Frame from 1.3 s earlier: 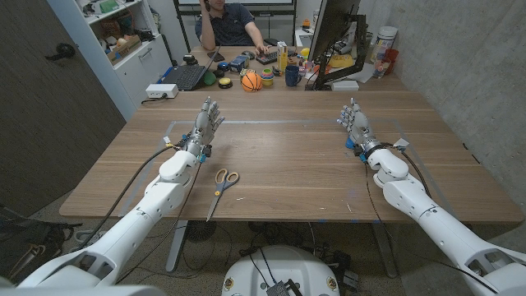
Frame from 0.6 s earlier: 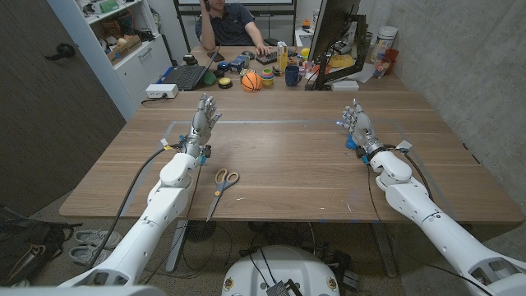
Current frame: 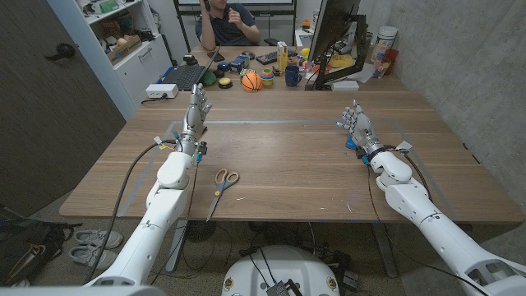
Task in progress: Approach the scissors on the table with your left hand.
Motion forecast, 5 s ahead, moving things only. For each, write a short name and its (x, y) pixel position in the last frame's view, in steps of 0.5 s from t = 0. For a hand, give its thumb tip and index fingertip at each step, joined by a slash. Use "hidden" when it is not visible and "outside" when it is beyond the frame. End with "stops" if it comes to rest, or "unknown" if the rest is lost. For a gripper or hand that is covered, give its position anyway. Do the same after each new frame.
left robot hand: (210, 105)/(196, 85) (207, 94)/(200, 72) (213, 74)/(209, 58) (230, 87)/(223, 63) (241, 104)/(234, 74) (243, 122)/(239, 90) (246, 137)/(245, 106) (248, 147)/(250, 119) (246, 158)/(251, 130) (243, 167)/(252, 140) (236, 170)/(251, 145)
right robot hand: (354, 100)/(338, 124) (354, 101)/(338, 124) (355, 101)/(338, 124) (354, 102)/(336, 125) (350, 102)/(333, 125) (345, 101)/(329, 125) stops

